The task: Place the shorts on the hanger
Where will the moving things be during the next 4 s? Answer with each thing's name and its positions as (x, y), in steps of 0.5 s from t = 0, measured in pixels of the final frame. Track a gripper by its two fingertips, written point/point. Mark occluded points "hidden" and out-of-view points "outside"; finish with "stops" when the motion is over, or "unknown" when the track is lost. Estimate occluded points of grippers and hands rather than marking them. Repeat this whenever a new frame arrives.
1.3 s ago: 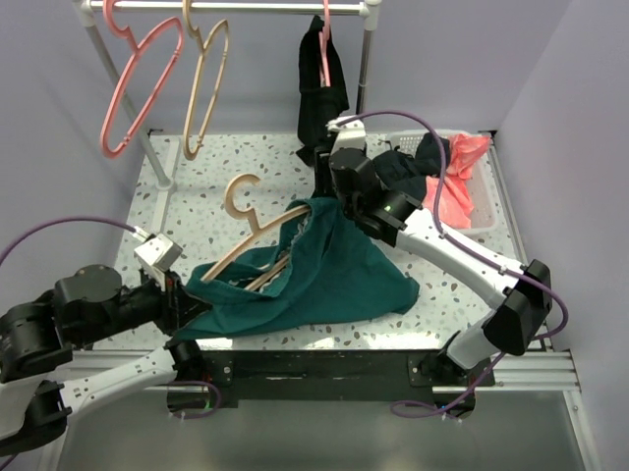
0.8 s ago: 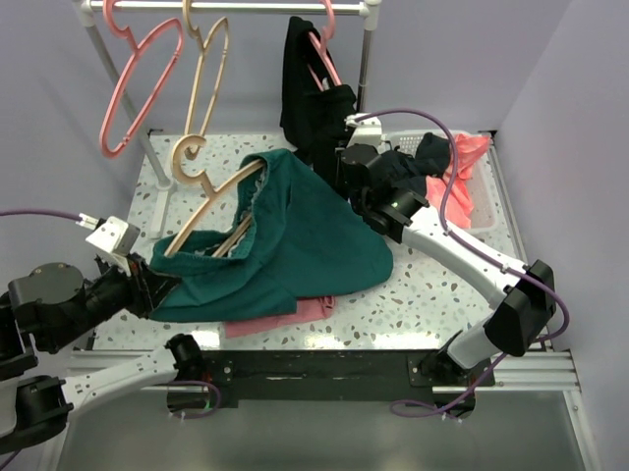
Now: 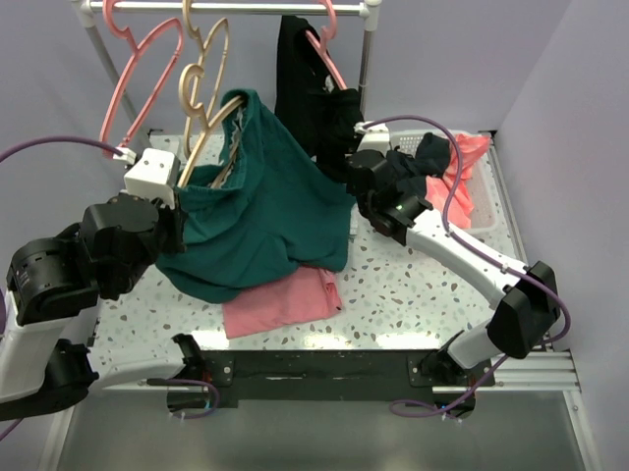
dark green shorts: (258, 207) (236, 192) (243, 201) (251, 176) (259, 154) (265, 147) stops
beige hanger: (206, 144) (200, 110) (247, 108) (256, 83) (257, 60) (268, 57) stops
black shorts: (316, 108) (317, 112) (325, 127) (328, 128) (331, 129) (333, 130) (329, 132) stops
robot's left gripper: (180, 209)/(184, 210) (176, 186)/(181, 187) (216, 185)/(221, 186) (241, 162)/(245, 163) (237, 122)/(241, 122) (248, 116)/(252, 117) (229, 106)/(271, 115) (249, 140)/(290, 156) (292, 240)/(324, 260)
robot's right gripper: (354, 169)/(360, 169) (358, 170)/(364, 170) (356, 172)/(362, 172) (355, 176)/(362, 176) (355, 177)/(362, 177) (355, 179)/(362, 179) (350, 182)/(370, 181) (353, 193)/(380, 192) (371, 219)/(398, 218)

